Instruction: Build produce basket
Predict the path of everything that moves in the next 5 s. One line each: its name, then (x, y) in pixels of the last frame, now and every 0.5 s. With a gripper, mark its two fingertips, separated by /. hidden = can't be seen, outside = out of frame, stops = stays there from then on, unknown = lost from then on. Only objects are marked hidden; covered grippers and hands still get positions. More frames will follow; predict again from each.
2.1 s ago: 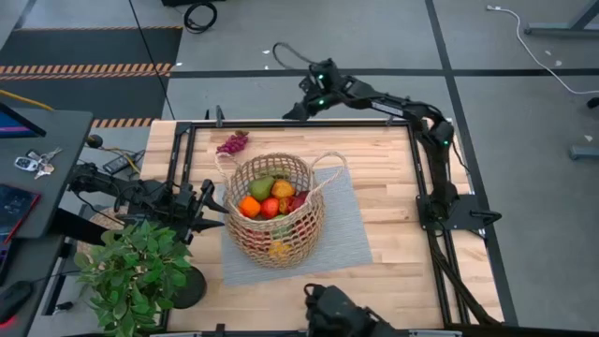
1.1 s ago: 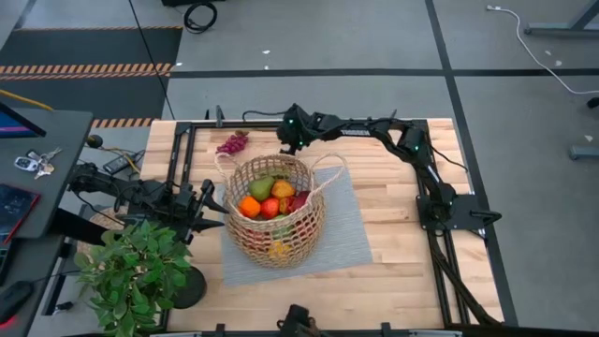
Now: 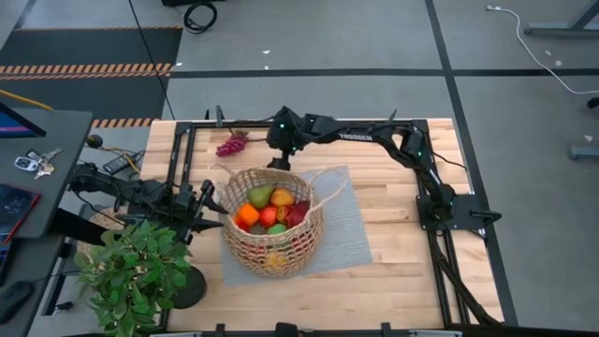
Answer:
green cucumber: (274, 174) (274, 173) (274, 173) (273, 172) (273, 172) (273, 169) (272, 157) (272, 145) (267, 136) (263, 129) (273, 126)
woven basket of produce: (272, 221) (271, 225) (270, 228) stops
robot's right gripper: (267, 166)/(271, 148) (267, 173)/(271, 158) (266, 173)/(273, 156) (277, 182)/(285, 165) (274, 179)/(281, 164) (277, 176)/(281, 166) (278, 173)/(280, 168) (277, 156)/(280, 150) (265, 138)/(267, 133) (274, 136)/(269, 133) (278, 147)/(273, 146)

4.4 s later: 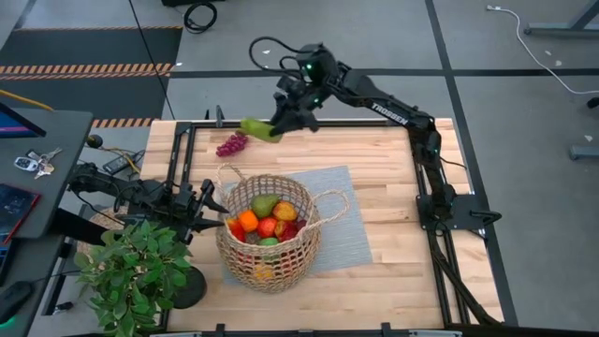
green cucumber: (261, 130) (271, 126) (282, 122) (296, 127) (298, 142) (295, 149) (294, 146) (292, 143) (293, 140) (294, 135) (298, 122)
woven basket of produce: (269, 231) (269, 231) (269, 231) (269, 230) (269, 230) (269, 230) (269, 230) (269, 230) (269, 230) (276, 226) (285, 221)
robot's left gripper: (229, 212)/(225, 224) (229, 212)/(225, 223) (229, 212)/(225, 224) (230, 202)/(227, 213) (226, 197)/(221, 203) (218, 181)/(216, 189) (213, 175)/(215, 182) (233, 173)/(238, 178) (237, 173)/(243, 177) (248, 168)/(252, 172) (268, 148)/(270, 153)
robot's right gripper: (268, 132)/(265, 128) (276, 147)/(271, 146) (289, 127)/(284, 124) (303, 129)/(297, 126) (310, 144)/(305, 140) (304, 152)/(299, 148) (304, 149)/(299, 145) (301, 147)/(297, 142) (302, 144)/(298, 140) (303, 136)/(298, 132) (305, 129)/(301, 124)

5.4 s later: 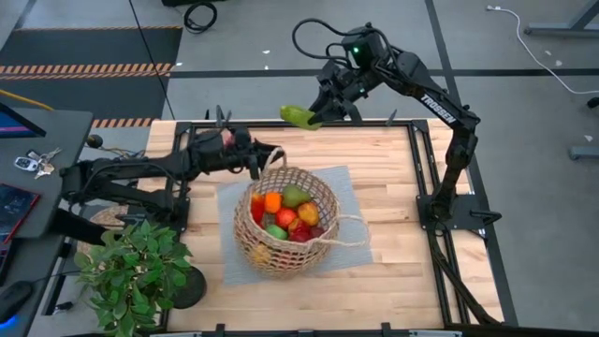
green cucumber: (300, 117) (299, 119) (299, 122) (294, 115) (291, 105) (294, 123) (295, 145) (288, 156) (298, 177) (300, 188) (301, 199)
woven basket of produce: (286, 220) (286, 206) stops
robot's left gripper: (281, 148)/(284, 153) (277, 132)/(280, 138) (261, 144)/(268, 153) (227, 123)/(234, 130) (207, 111)/(212, 115) (205, 107)/(210, 111) (206, 107)/(210, 112) (206, 108)/(211, 112) (207, 106)/(212, 112) (206, 106)/(212, 112) (226, 131)/(232, 135)
robot's right gripper: (309, 122)/(305, 117) (308, 124)/(304, 119) (308, 128)/(305, 122) (298, 126)/(297, 118) (302, 98)/(304, 88) (302, 131)/(301, 121) (305, 147)/(303, 147) (294, 155)/(294, 155) (303, 179)/(305, 173) (309, 192)/(311, 185) (305, 183)/(309, 169)

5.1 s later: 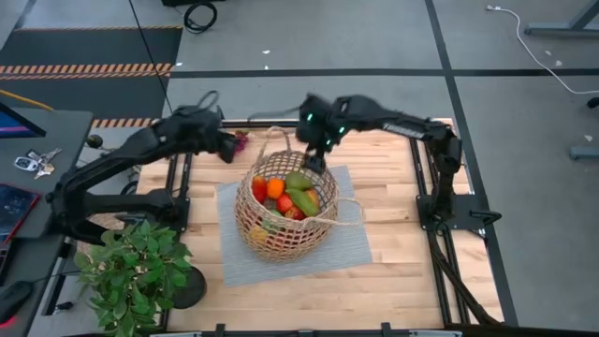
purple grape bunch: (233, 143) (233, 143) (233, 143) (233, 143) (232, 144) (232, 142) (247, 113) (258, 63) (280, 76) (297, 100) (308, 115)
robot's left gripper: (233, 135)/(239, 139) (231, 130)/(237, 133) (230, 137)/(243, 145) (226, 140)/(239, 151) (226, 143)/(236, 151) (227, 146)/(231, 150) (242, 125)/(247, 127) (255, 69)/(259, 72) (281, 84)/(283, 89) (295, 106)/(297, 112) (307, 121)/(310, 126)
robot's right gripper: (302, 172)/(306, 157) (336, 124)/(342, 107) (364, 130)/(371, 116) (378, 133)/(383, 122) (385, 132)/(388, 124) (385, 132)/(388, 124) (388, 120)/(390, 110) (394, 130)/(396, 119) (395, 149)/(393, 142) (397, 162)/(393, 156) (391, 169)/(385, 167)

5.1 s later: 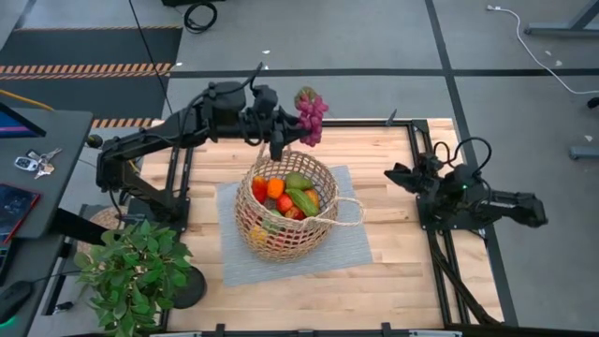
purple grape bunch: (310, 117) (316, 127) (314, 144) (308, 142) (306, 139) (301, 162) (301, 185) (299, 183) (294, 184) stops
robot's left gripper: (308, 122)/(310, 128) (313, 134)/(315, 140) (311, 142)/(310, 152) (300, 130)/(297, 136) (301, 130)/(297, 135) (298, 155)/(297, 164) (292, 182)/(292, 189) (290, 172)/(294, 190) (283, 152)/(290, 165) (255, 146)/(249, 152) (230, 154)/(229, 157)
robot's right gripper: (389, 172)/(384, 170) (373, 185)/(372, 180) stops

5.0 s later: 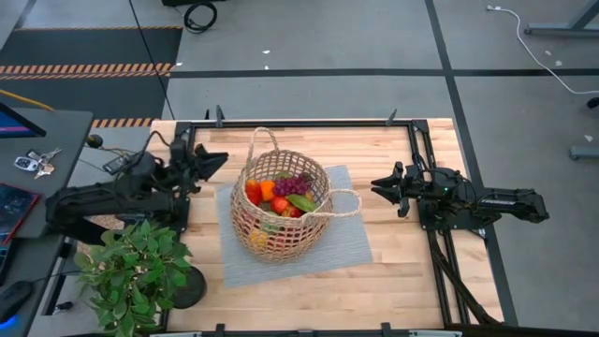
robot's left gripper: (230, 154)/(229, 157) (222, 164)/(222, 165) (222, 169)/(222, 169) (234, 175)/(234, 175) (234, 175)/(235, 176) (234, 175)/(235, 176) (234, 175)/(235, 176) (235, 192)/(235, 193) (144, 229)/(143, 230) (145, 236)/(144, 238) (145, 236)/(144, 238)

